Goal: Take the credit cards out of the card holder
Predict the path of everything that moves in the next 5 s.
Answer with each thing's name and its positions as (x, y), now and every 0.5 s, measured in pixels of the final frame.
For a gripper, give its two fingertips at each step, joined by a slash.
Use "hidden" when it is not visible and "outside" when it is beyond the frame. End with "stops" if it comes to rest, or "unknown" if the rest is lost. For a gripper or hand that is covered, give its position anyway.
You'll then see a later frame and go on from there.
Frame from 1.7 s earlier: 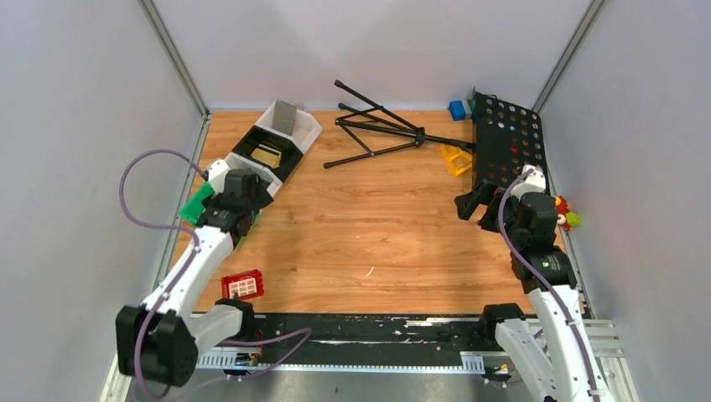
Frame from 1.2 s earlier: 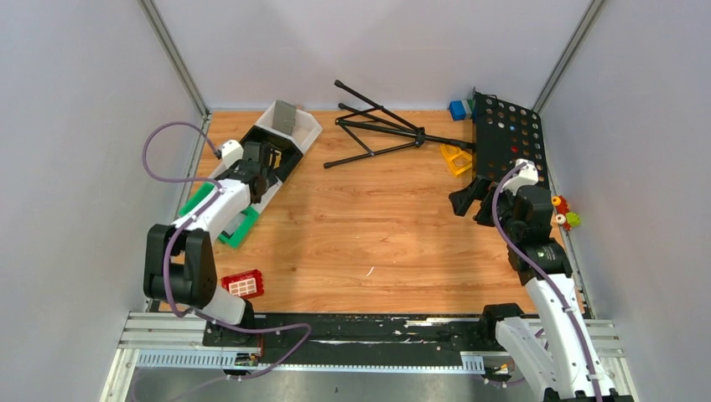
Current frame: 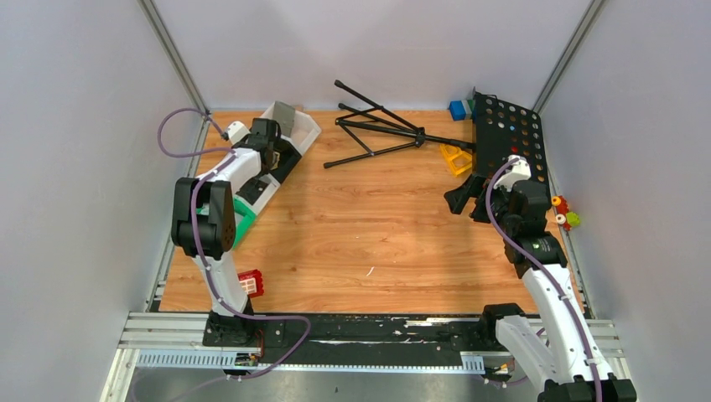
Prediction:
row of green, white and black bins: (254, 172) (252, 191) (263, 192) (281, 205) (290, 212) (291, 211) (292, 211) (293, 209) (286, 202) (284, 192) (284, 193)
grey card holder: (283, 118) (295, 143) (327, 162) (349, 189) (360, 203) (362, 205) (360, 205) (371, 191) (398, 195) (413, 219) (403, 236)
robot's left gripper: (255, 171)/(261, 165) (246, 188)/(249, 185) (260, 193)/(264, 191) (285, 216)/(289, 215) (290, 213)/(294, 212) (292, 213)/(295, 212) (292, 213)/(296, 213) (293, 213)/(297, 213) (284, 206)/(288, 204) (282, 193)/(286, 191) (300, 188)/(317, 186)
robot's right gripper: (447, 194)/(475, 199) (446, 194)/(474, 198) (440, 197)/(466, 200) (412, 208)/(432, 208) (373, 200)/(392, 200) (363, 196)/(377, 196) (356, 197)/(366, 196) (368, 189)/(372, 189) (404, 196)/(408, 195) (418, 219)/(422, 218) (409, 234)/(412, 233)

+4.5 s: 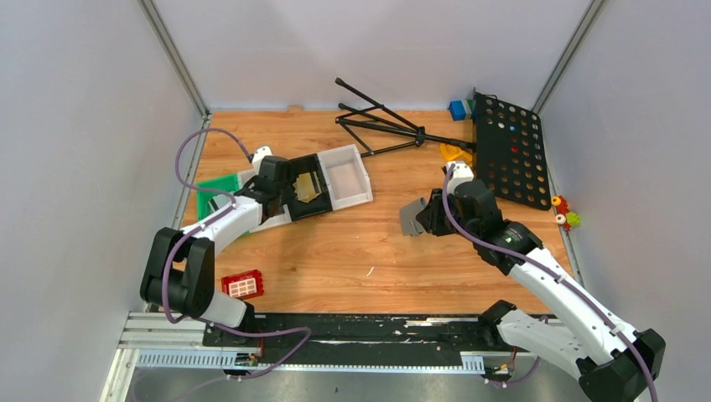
grey card holder: (413, 218) (404, 235) (390, 244) (379, 243) (372, 241) (368, 239) (359, 235) stops
robot's left gripper: (282, 193)/(286, 191) (295, 186)/(310, 183) (330, 210)/(347, 216) (363, 223)/(369, 231) (371, 235)/(371, 235) (368, 232)/(368, 232) (357, 228)/(357, 228) (352, 231)/(352, 231) stops
robot's right gripper: (419, 217)/(422, 216) (409, 234)/(413, 233) (397, 240)/(400, 239) (385, 240)/(386, 238) (382, 236)/(383, 235) (385, 239)/(406, 231) (375, 244)/(399, 237) (361, 245)/(387, 238) (356, 243)/(378, 238) (385, 245)/(399, 244) (373, 239)/(395, 236)

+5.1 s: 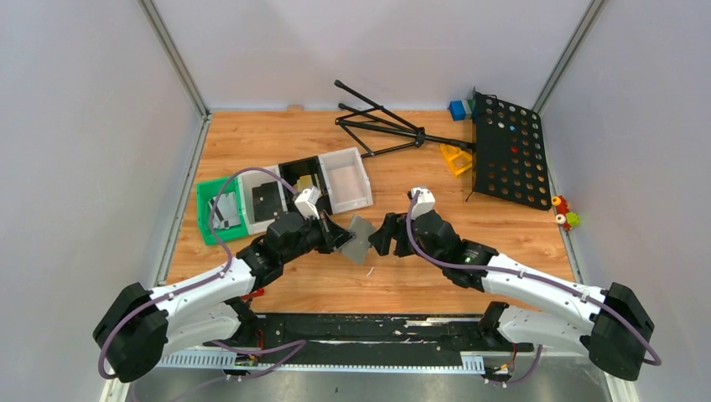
grey card holder: (358, 240) (359, 241) (365, 249) (370, 254) (368, 254) (367, 254) (367, 254) (367, 254) (366, 254) (363, 253) (360, 253)
robot's left gripper: (354, 234)/(354, 234) (354, 233)/(354, 233) (347, 247)/(353, 247) (337, 253)/(359, 258) (348, 252)/(369, 261) (354, 254)/(363, 257) (352, 257)/(366, 262) (352, 257)/(367, 262) (353, 256)/(363, 258) (350, 258)/(354, 258) (342, 263)/(344, 263)
robot's right gripper: (371, 238)/(392, 235) (379, 247)/(381, 247) (385, 253)/(386, 253) (385, 255)/(386, 255) (382, 254)/(383, 253) (380, 253)/(381, 253) (380, 253)/(381, 253) (380, 253)/(381, 253) (380, 253)/(381, 253) (387, 254)/(388, 254) (395, 252)/(401, 252)

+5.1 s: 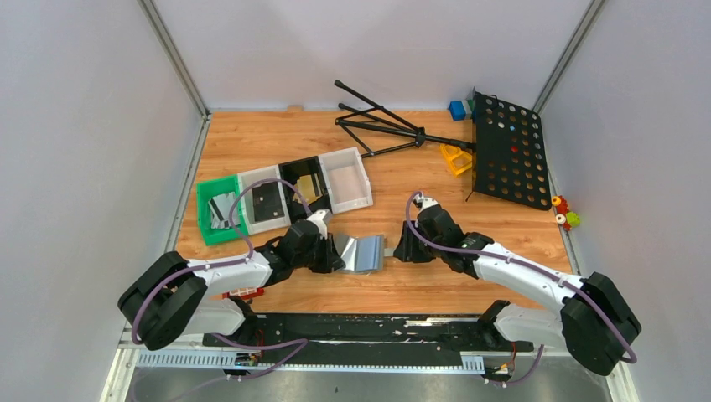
robot's left gripper: (342, 264)/(344, 264) (342, 264)/(344, 265) (344, 264)/(346, 264) (346, 265)/(348, 265) (349, 264)/(362, 265) (350, 264)/(366, 265) (350, 265)/(364, 265) (348, 262)/(365, 262) (355, 262)/(363, 261) stops
robot's right gripper: (395, 254)/(403, 254) (388, 260)/(412, 262) (381, 261)/(392, 263) (375, 260)/(383, 262) (371, 257)/(374, 258) (364, 260)/(368, 260) (366, 263)/(369, 262) (364, 265)/(366, 265) (367, 264)/(369, 264) (371, 262)/(375, 262) (363, 269)/(374, 268)

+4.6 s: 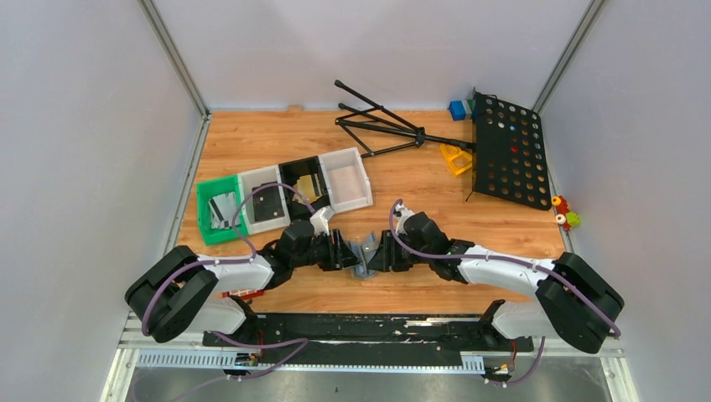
robot's right gripper: (368, 266)/(376, 265) (364, 269)/(375, 268) (369, 267)/(377, 266) (368, 261)/(382, 261) (366, 257)/(389, 257) (377, 246)/(399, 242) (375, 262)/(394, 257) (371, 259)/(385, 256) (379, 262)/(384, 261) (384, 266)/(385, 266) (384, 268)/(385, 268)

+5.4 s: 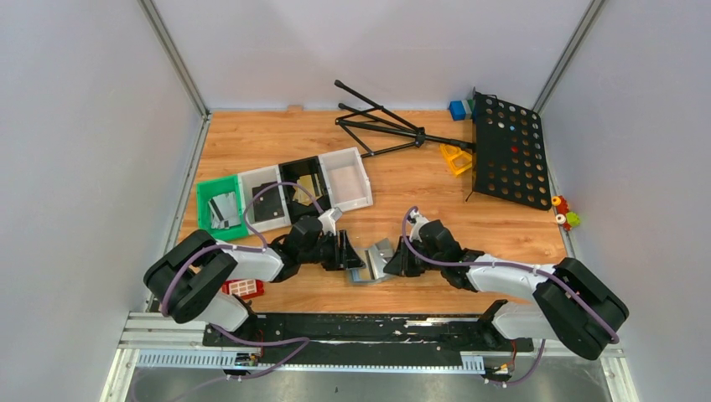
grey card holder: (372, 261) (373, 261) (372, 261) (374, 260) (376, 260) (378, 259) (380, 256) (382, 254) (380, 253) (374, 252) (353, 243)
gold credit card with black stripe: (363, 264) (364, 262) (364, 262) (366, 261) (367, 260) (369, 259) (370, 256) (371, 254) (370, 252) (369, 253) (371, 239)
robot's left gripper: (357, 265)/(365, 264) (359, 261)/(361, 261) (360, 260)/(362, 260) (358, 259)/(360, 259) (360, 259)/(361, 259) (364, 258)/(366, 258) (368, 256)/(368, 256) (369, 252)/(369, 252) (367, 252)/(367, 252) (365, 248)/(365, 248) (348, 238)/(349, 237)
robot's right gripper: (384, 269)/(386, 269) (392, 264)/(398, 264) (393, 255)/(400, 254) (371, 262)/(374, 261) (369, 261)/(374, 260) (378, 255)/(382, 254) (377, 253)/(381, 252) (378, 250)/(379, 250) (377, 249)/(377, 249) (378, 250)/(379, 249) (387, 245)/(387, 245)

